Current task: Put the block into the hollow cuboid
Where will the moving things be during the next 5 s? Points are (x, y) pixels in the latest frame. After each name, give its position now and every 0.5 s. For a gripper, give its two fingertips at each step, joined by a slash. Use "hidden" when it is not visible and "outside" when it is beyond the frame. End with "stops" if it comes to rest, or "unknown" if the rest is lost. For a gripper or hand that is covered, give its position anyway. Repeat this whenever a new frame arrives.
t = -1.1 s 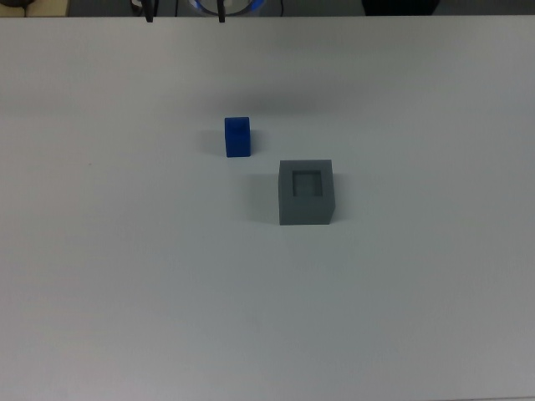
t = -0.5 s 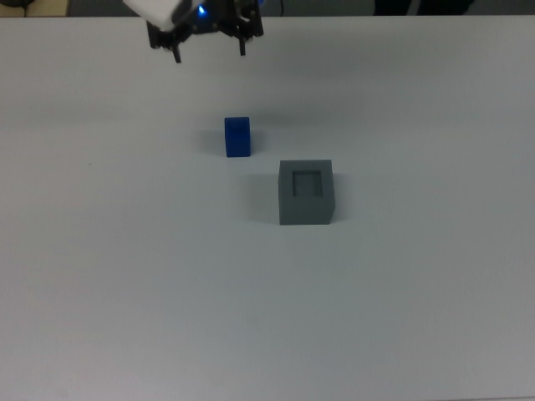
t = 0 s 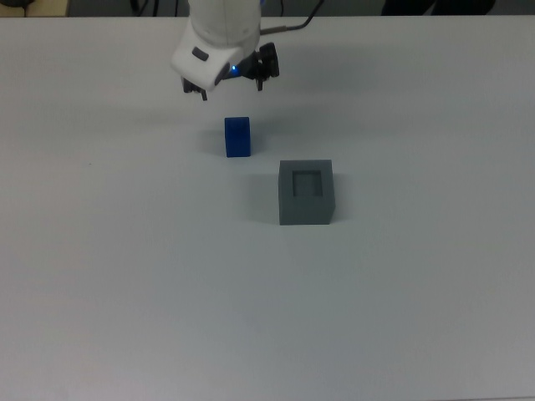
blue block: (237, 137) (237, 137) (237, 137) (237, 137) (236, 133) (236, 120) (257, 125) (295, 161) (310, 177) stops
gripper: (207, 96)/(257, 87) (209, 120)/(255, 114) (218, 127)/(257, 124) (225, 142)/(253, 141) (227, 143)/(252, 142) (220, 123)/(247, 123) (238, 123)/(268, 122) (291, 162)/(320, 161) (299, 181)/(327, 181) (301, 181)/(330, 182) (288, 165)/(343, 167)

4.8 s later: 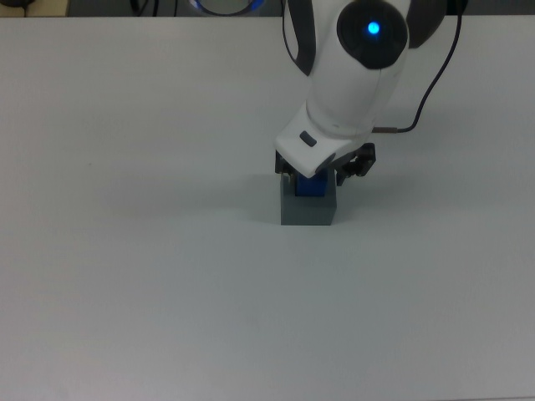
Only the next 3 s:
gripper: (295, 179)/(337, 181) (254, 115)/(314, 117) (166, 23)/(228, 26) (144, 5)/(207, 8) (153, 14)/(215, 16) (141, 31)/(204, 32) (144, 30)/(207, 32)

